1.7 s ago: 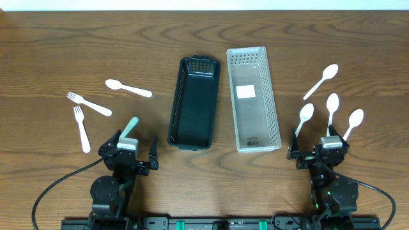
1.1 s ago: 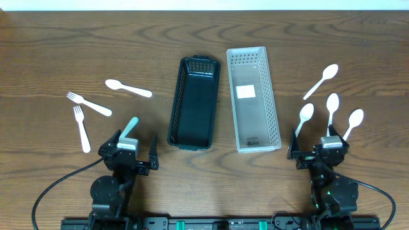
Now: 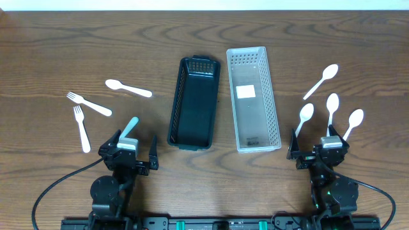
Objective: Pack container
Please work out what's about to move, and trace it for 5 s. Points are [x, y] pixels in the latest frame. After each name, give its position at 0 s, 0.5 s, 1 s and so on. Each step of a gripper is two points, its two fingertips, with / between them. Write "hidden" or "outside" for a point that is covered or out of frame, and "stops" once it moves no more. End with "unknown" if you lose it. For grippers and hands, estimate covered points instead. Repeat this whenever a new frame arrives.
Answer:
black plastic basket: [194, 103] [194, 103] [194, 103] [194, 103] [194, 103] [194, 103] [194, 103] [195, 103] [198, 103] [203, 104] [206, 105]
robot's left gripper: [120, 132]/[154, 137] [120, 132]/[154, 137] [119, 132]/[153, 137] [116, 132]/[150, 132] [116, 115]/[150, 113] [142, 119]/[149, 119] [150, 122]/[150, 122] [161, 124]/[162, 124] [177, 128]/[177, 128] [178, 129]/[181, 130] [133, 122]/[164, 124]
robot's right gripper: [294, 130]/[329, 127] [294, 130]/[329, 127] [293, 127]/[326, 125] [291, 102]/[326, 103] [298, 86]/[313, 87] [298, 105]/[298, 105] [276, 110]/[277, 110] [273, 110]/[275, 110] [273, 110]/[275, 110] [273, 110]/[275, 110] [305, 80]/[331, 83]

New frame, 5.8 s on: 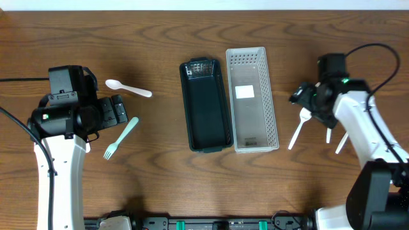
white plastic spoon: [301, 125] [301, 125] [301, 124] [303, 116] [306, 96] [276, 84] [252, 99] [249, 106] stops
robot's right gripper: [297, 100]/[323, 118] [289, 111]/[313, 127] [294, 114]/[313, 126] [302, 121]/[303, 122] [304, 108]/[305, 109] [275, 73]/[276, 73] [249, 99]/[255, 98] [254, 73]/[270, 72] [330, 56]/[350, 69] [316, 71]/[334, 83] [312, 80]/[328, 91]

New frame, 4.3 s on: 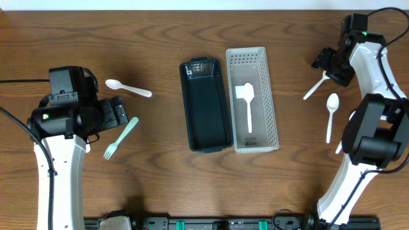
white plastic spoon: [322, 80] [322, 80] [322, 82] [317, 74] [280, 69] [247, 94] [242, 105] stops
white plastic spoon: [331, 116] [331, 116] [331, 116] [331, 116] hidden [331, 116] [331, 116] [331, 116] [331, 116] [331, 116] [311, 98]
robot's right gripper: [318, 69]/[336, 81] [311, 80]/[329, 91] [319, 86]/[322, 88] [319, 88]/[319, 88] [273, 67]/[273, 67] [245, 101]/[251, 101] [253, 71]/[265, 71] [345, 68]/[372, 80] [322, 102]/[346, 110] [321, 110]/[342, 119] [327, 116]/[332, 118]

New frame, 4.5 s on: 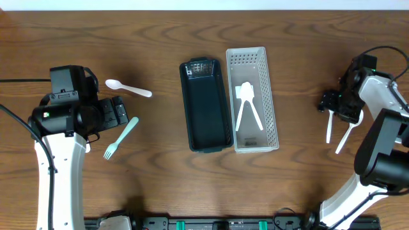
white plastic spoon: [331, 116] [311, 98] [290, 81] [261, 74] [242, 102] [240, 106] stops
robot's right gripper: [321, 110]/[342, 119] [327, 116]/[332, 118] [320, 99]/[321, 99] [258, 74]/[259, 74] [237, 97]/[250, 95] [305, 41]/[341, 50] [356, 95]/[385, 115] [335, 120]/[361, 138] [336, 121]/[360, 140] [344, 128]/[353, 135] [348, 131]/[348, 131]

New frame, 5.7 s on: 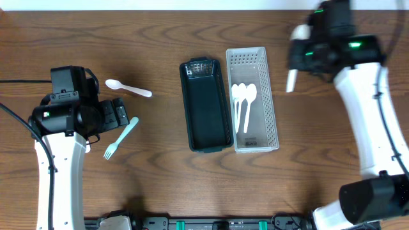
white plastic spoon: [296, 57] [249, 88] [251, 107] stops
wide-handled white spoon: [128, 88] [128, 88] [128, 88] [128, 88] [128, 88] [128, 88] [128, 88] [128, 88] [128, 88] [139, 87] [186, 83]
robot's left gripper: [88, 122]/[122, 113] [88, 122]/[122, 113] [87, 125]/[121, 113] [78, 64]/[107, 40] [108, 80]/[127, 55] [121, 95]/[135, 72] [124, 98]/[137, 77] [128, 92]/[134, 83] [130, 88]/[131, 86] [134, 83]/[135, 82] [190, 61]/[192, 61]
robot's right gripper: [295, 58]/[296, 58] [248, 89]/[251, 89] [241, 82]/[261, 80] [304, 48]/[332, 54] [355, 52]/[381, 67] [353, 54]/[379, 68] [353, 55]/[378, 69] stops

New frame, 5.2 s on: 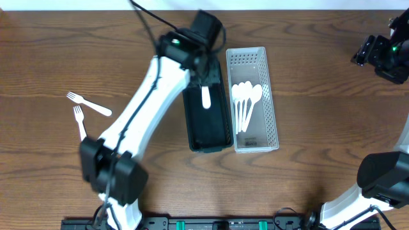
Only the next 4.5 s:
wide-handled white spoon: [204, 82] [203, 92] [202, 103] [201, 107] stops
robot's left gripper: [204, 77]/[207, 77] [197, 99]/[208, 100] [173, 82]/[196, 84] [59, 96]/[88, 82] [54, 121]/[79, 109] [69, 127]/[92, 118] [72, 126]/[93, 117] [73, 126]/[92, 117] [82, 124]/[88, 121] [84, 124]/[86, 123]

